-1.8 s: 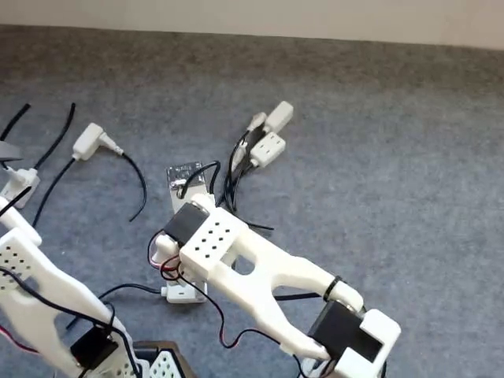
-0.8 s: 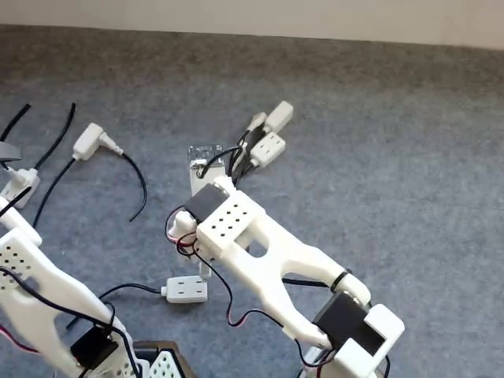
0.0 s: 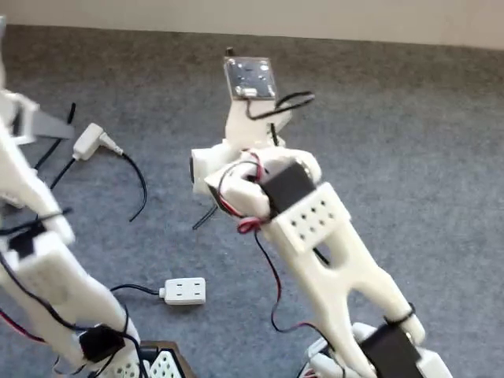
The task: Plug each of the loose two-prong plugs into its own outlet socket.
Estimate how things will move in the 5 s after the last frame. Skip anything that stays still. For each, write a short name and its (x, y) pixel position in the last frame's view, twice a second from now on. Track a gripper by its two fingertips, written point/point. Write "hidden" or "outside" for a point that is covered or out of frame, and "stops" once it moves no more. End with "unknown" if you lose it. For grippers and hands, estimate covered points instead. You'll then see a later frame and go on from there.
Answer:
left gripper: (75, 133)/(0, 118) (157, 191)/(67, 158) (192, 255)/(122, 209) (218, 255)/(147, 208) (222, 262)/(152, 209) (220, 261)/(151, 209) (210, 253)/(136, 208) (175, 216)/(90, 183) (98, 160)/(27, 148) (27, 150)/(0, 155) (5, 165)/(0, 173)
right gripper: (240, 175)/(255, 173) (258, 203)/(273, 203) (259, 211)/(274, 210) (253, 221)/(268, 219) (249, 228)/(264, 225) (250, 229)/(265, 226) (250, 231)/(265, 228) (237, 244)/(252, 240) (212, 265)/(226, 261) (196, 276)/(209, 272) (187, 276)/(201, 272)

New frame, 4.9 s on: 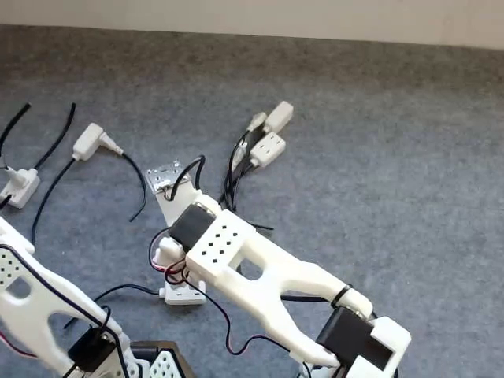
white two-prong plug with black cord: (193, 279) (197, 280) (200, 281) (196, 281) (192, 280) (193, 281) (192, 281) (189, 287) (190, 290) (193, 286) (191, 262)
left gripper: (5, 165)/(0, 173) (5, 165)/(0, 173) (5, 165)/(0, 173) (5, 165)/(0, 173) (5, 165)/(0, 173) (4, 165)/(0, 173) (4, 165)/(0, 173) (4, 165)/(0, 173) (4, 165)/(0, 173) (7, 167)/(0, 174) (74, 155)/(9, 139)
right gripper: (187, 276)/(200, 272) (191, 276)/(204, 273) (193, 277)/(206, 274) (189, 276)/(203, 273) (186, 276)/(199, 273) (186, 277)/(200, 274) (185, 277)/(199, 273) (183, 283)/(196, 279) (182, 286)/(196, 282) (184, 283)/(210, 273) (296, 242)/(329, 234)

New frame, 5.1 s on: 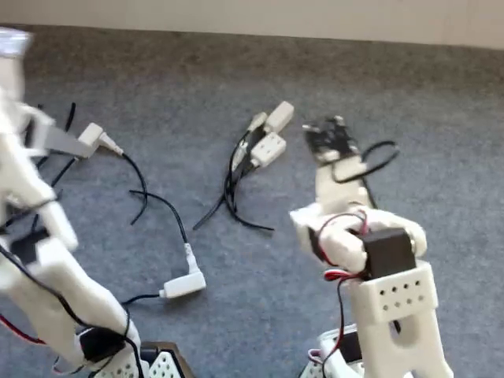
white outlet socket with black cord: (184, 285) (184, 285) (184, 285) (185, 283) hidden hidden (85, 164) stops
white two-prong plug with black cord: (191, 257) (191, 257) (191, 257) (191, 255) hidden hidden hidden hidden (66, 146) stops
left gripper: (91, 151)/(12, 130) (164, 287)/(135, 230) (180, 300)/(160, 254) (184, 297)/(175, 270) (123, 230)/(110, 217) (86, 181)/(69, 171) (106, 167)/(89, 157) (186, 152)/(168, 137) (240, 147)/(221, 126) (256, 155)/(233, 130) (272, 162)/(245, 133)
right gripper: (324, 232)/(358, 224) (331, 272)/(350, 268) (332, 275)/(348, 271) (332, 276)/(346, 272) (332, 276)/(346, 272) (332, 276)/(346, 272) (332, 276)/(346, 272) (332, 276)/(346, 272) (331, 276)/(346, 273) (329, 278)/(343, 275) (327, 280)/(341, 276)

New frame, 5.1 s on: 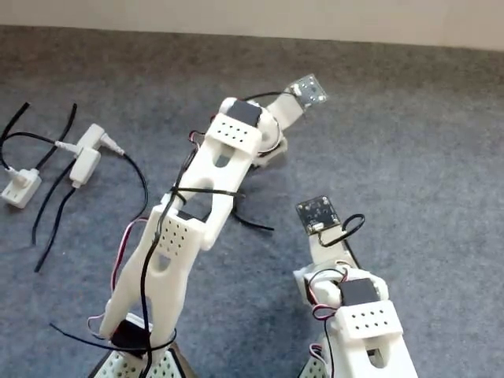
white outlet socket with black cord: hidden hidden hidden (254, 139) (255, 144) (256, 172) (235, 238) (206, 284) (203, 281) stops
white two-prong plug with black cord: (239, 156) hidden hidden hidden hidden hidden hidden (220, 156) (220, 156) hidden hidden
left gripper: (276, 164)/(247, 134) (258, 155)/(243, 135) (269, 165)/(243, 135) (253, 160)/(230, 132) (252, 163)/(234, 138) (248, 188)/(238, 164) (221, 253)/(218, 228) (189, 298)/(189, 272) (175, 295)/(175, 256) (187, 257)/(183, 223) (205, 210)/(199, 187)

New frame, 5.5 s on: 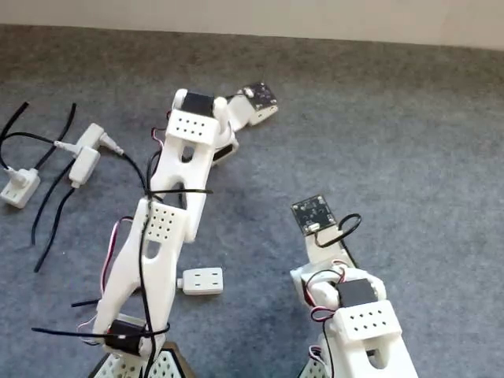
left gripper: (224, 163)/(214, 151) (234, 165)/(228, 154) (282, 218)/(280, 206) (303, 266)/(303, 254) (309, 291)/(306, 250) (217, 165)/(157, 138) (203, 175)/(141, 156) (188, 186)/(124, 173) (176, 195)/(110, 187) stops
right gripper: (324, 280)/(338, 276) (326, 281)/(340, 277) (337, 279)/(351, 277) (390, 280)/(404, 281) (403, 285)/(417, 287) (382, 272)/(399, 273) (355, 278)/(366, 267) (327, 284)/(332, 261) (306, 287)/(306, 257) (307, 281)/(306, 261) (308, 276)/(307, 263)

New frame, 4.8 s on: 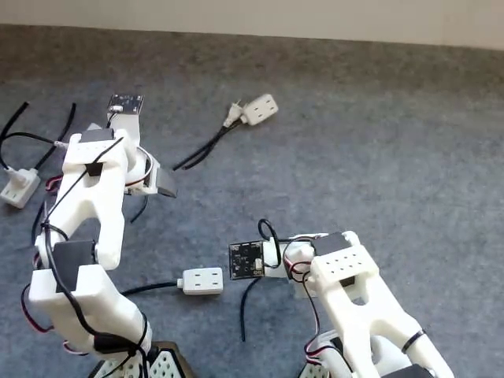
white two-prong plug with black cord: (308, 269) (307, 268) (304, 265) (280, 205) (238, 201) (241, 202) (230, 211) (212, 222) (236, 214) (243, 210) (240, 223)
left gripper: (176, 195)/(110, 187) (176, 195)/(110, 187) (184, 201)/(117, 187) (150, 124)/(67, 114) (136, 150)/(43, 138) (184, 200)/(100, 180) (216, 234)/(135, 202) (223, 248)/(146, 205) (225, 237)/(144, 202) (220, 244)/(145, 203) (224, 243)/(146, 203)
right gripper: (309, 276)/(308, 264) (307, 275)/(306, 262) (303, 271)/(305, 258) (276, 213)/(287, 205) (232, 205)/(245, 202) (234, 206)/(248, 205) (226, 216)/(239, 213) (208, 227)/(221, 223) (231, 218)/(244, 215) (238, 214)/(251, 210) (233, 228)/(246, 222)

